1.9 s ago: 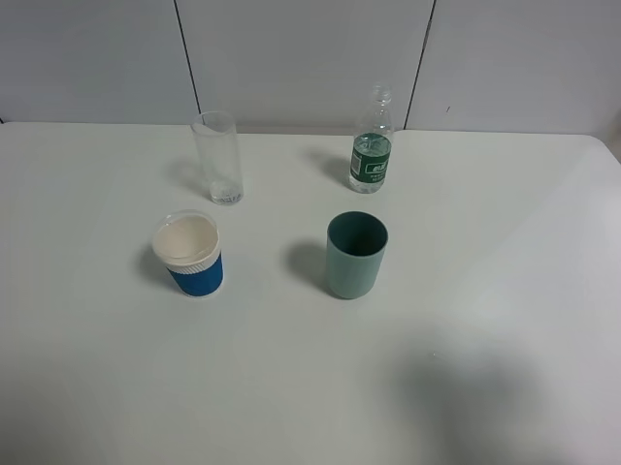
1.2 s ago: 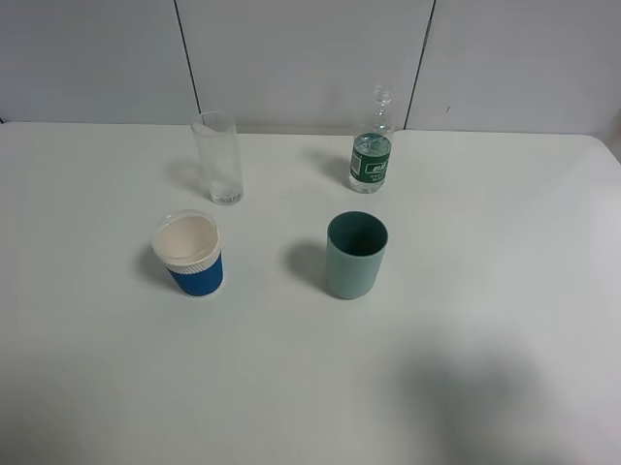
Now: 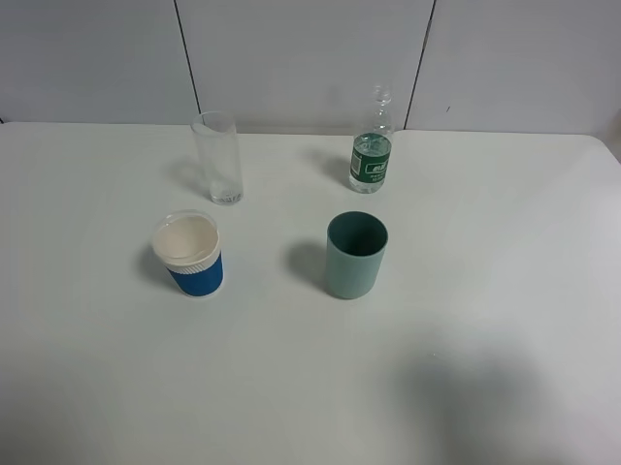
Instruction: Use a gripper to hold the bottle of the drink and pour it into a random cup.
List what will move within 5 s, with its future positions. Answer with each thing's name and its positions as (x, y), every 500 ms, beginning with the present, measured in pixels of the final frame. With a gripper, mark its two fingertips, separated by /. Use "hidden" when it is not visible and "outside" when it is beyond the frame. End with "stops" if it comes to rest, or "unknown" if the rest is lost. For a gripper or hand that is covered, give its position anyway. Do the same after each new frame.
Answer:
black robot gripper: outside outside outside outside (550, 210)/(557, 203) (529, 202)/(535, 195) (488, 172)/(495, 166) (457, 178)/(481, 163) (425, 185)/(468, 161) (402, 182)/(453, 154) (388, 167)/(437, 140)

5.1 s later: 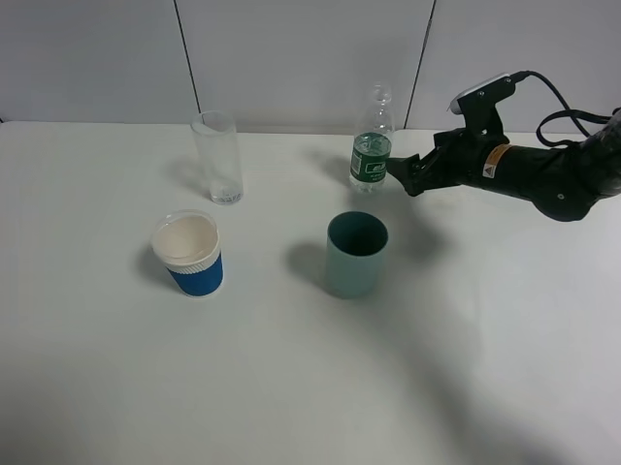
clear plastic bottle with green label: (372, 144) (372, 144) (372, 143) (372, 143) (370, 142) (367, 140) (368, 116) (379, 93) (422, 87) (454, 114) (454, 147)
black robot gripper: (386, 165)/(435, 138) (370, 145)/(414, 114) (353, 148)/(396, 119) (341, 154)/(383, 124) (336, 156)/(370, 131) (341, 152)/(367, 134) (341, 131)/(368, 112) (350, 113)/(379, 93) (388, 113)/(420, 93) (418, 143)/(452, 119) (423, 179)/(455, 147)

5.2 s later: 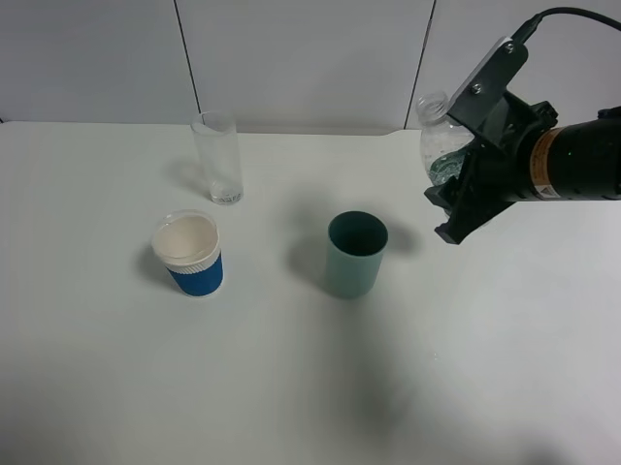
clear plastic bottle with green label: (454, 161) (461, 167) (447, 166) (433, 164) (439, 159) (432, 159) (431, 156) stops
black robot gripper: (425, 194)/(456, 158) (442, 200)/(464, 155) (425, 200)/(450, 145) (410, 200)/(436, 135) (425, 199)/(433, 131) (420, 197)/(423, 127) (426, 196)/(418, 127) (432, 196)/(413, 127) (438, 194)/(411, 127) (442, 193)/(411, 127) (443, 192)/(412, 126)

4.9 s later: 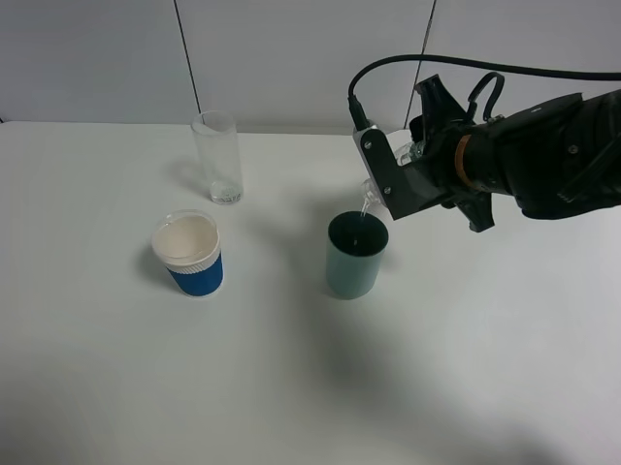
clear plastic bottle with green label: (431, 154) (432, 152) (432, 152) (430, 153) (433, 152) (435, 152) (436, 154) (431, 143) stops
black robot gripper: (442, 193)/(411, 127) (445, 191)/(414, 125) (447, 191)/(413, 125) (447, 191)/(411, 126) (451, 190)/(415, 125) (453, 190)/(416, 125) (455, 192)/(417, 127) (451, 182)/(413, 118) (452, 179)/(410, 117) stops

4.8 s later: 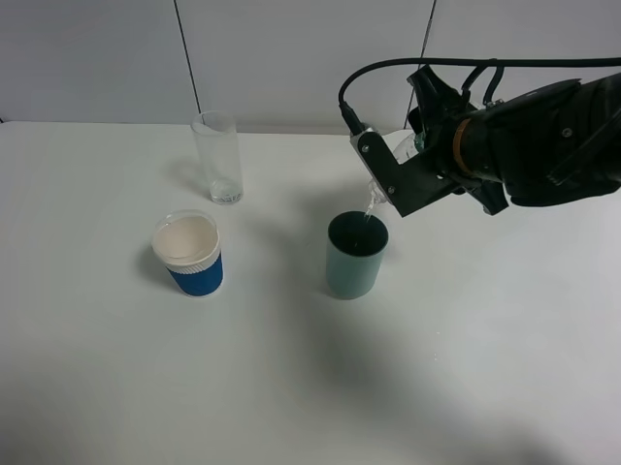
clear plastic bottle with green label: (430, 139) (432, 139) (428, 139) (428, 138) (430, 137) (430, 134) (425, 127) (424, 125) (423, 122) (423, 118) (424, 100)
black robot gripper: (452, 178)/(409, 117) (456, 175)/(409, 116) (453, 171)/(404, 117) (454, 170)/(404, 117) (455, 169)/(404, 117) (456, 167)/(405, 113) (451, 159)/(399, 106) (452, 156)/(396, 108) (452, 151)/(394, 106) (451, 147)/(392, 103) (426, 134)/(413, 92)

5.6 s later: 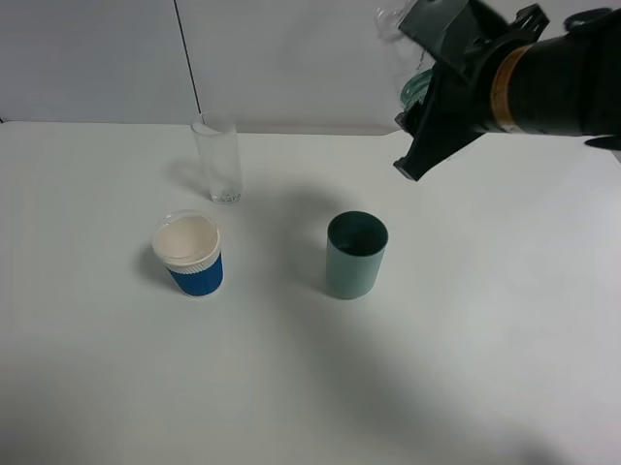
clear plastic bottle with green label: (426, 80) (461, 45) (456, 37) (480, 106) (509, 157) (513, 175) (497, 191) (484, 191) (476, 192) (476, 198) (475, 200)
black robot gripper: (397, 120)/(436, 79) (414, 77)/(469, 51) (408, 72)/(466, 45) (429, 134)/(488, 116) (456, 180)/(515, 171) (465, 193)/(519, 186) (456, 206)/(505, 201) (444, 203)/(490, 197) (439, 204)/(482, 197) (440, 210)/(482, 203) (440, 212)/(481, 204)

